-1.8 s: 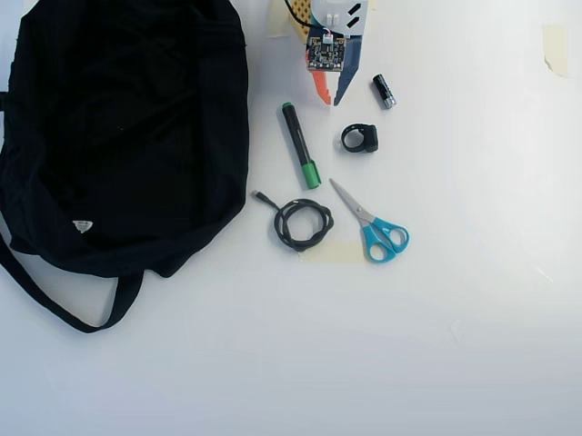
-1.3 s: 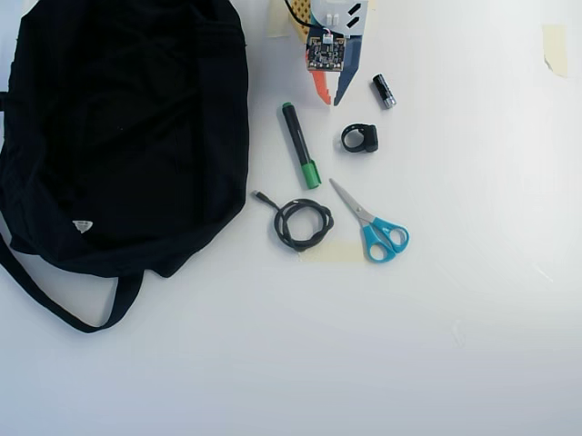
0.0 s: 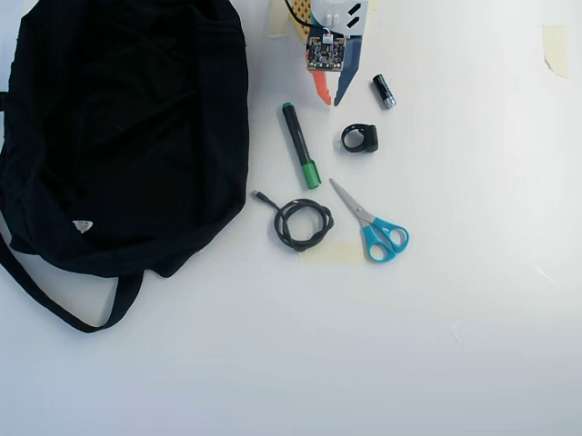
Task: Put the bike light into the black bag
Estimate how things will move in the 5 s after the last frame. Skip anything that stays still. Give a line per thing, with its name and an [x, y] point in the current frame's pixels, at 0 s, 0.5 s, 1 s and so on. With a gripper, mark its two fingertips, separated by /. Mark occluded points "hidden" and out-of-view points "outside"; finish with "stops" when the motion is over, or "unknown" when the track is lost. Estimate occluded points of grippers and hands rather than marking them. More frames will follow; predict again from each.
gripper: [337, 101]/[337, 101] [360, 128]/[360, 128] [390, 180]/[390, 180] [388, 220]/[388, 220] [396, 188]/[396, 188] [389, 120]/[389, 121] [383, 99]/[383, 99] [363, 115]/[360, 130] [365, 133]/[361, 151] [369, 141]/[366, 158] [366, 140]/[363, 158]

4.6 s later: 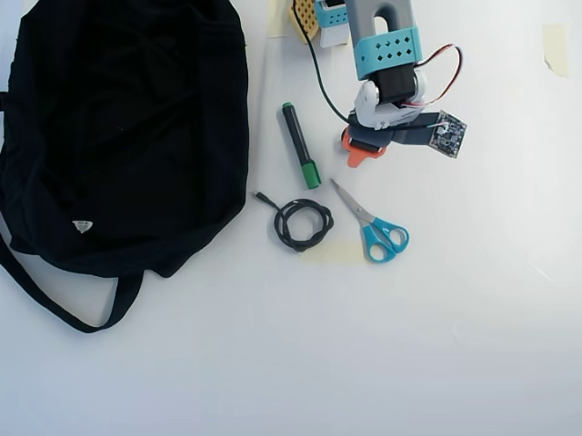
black bike light with ring strap: [360, 138] hidden hidden hidden hidden [385, 126] [351, 119] [238, 90] hidden hidden hidden
gripper: [368, 142]/[365, 160] [365, 140]/[362, 158] [364, 142]/[363, 146] [366, 142]/[366, 142] [378, 139]/[378, 139] [383, 116]/[383, 116] [353, 116]/[353, 116] [244, 102]/[244, 102] [147, 74]/[147, 74] [251, 124]/[222, 118] [308, 91]/[308, 91]

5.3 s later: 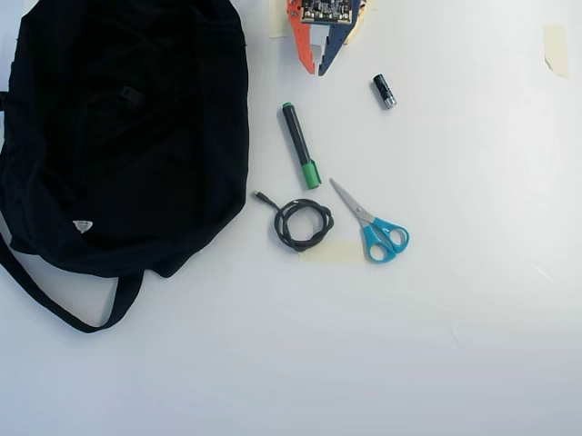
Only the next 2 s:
gripper: [317, 84]/[317, 84] [336, 94]/[335, 94] [333, 98]/[333, 98] stops

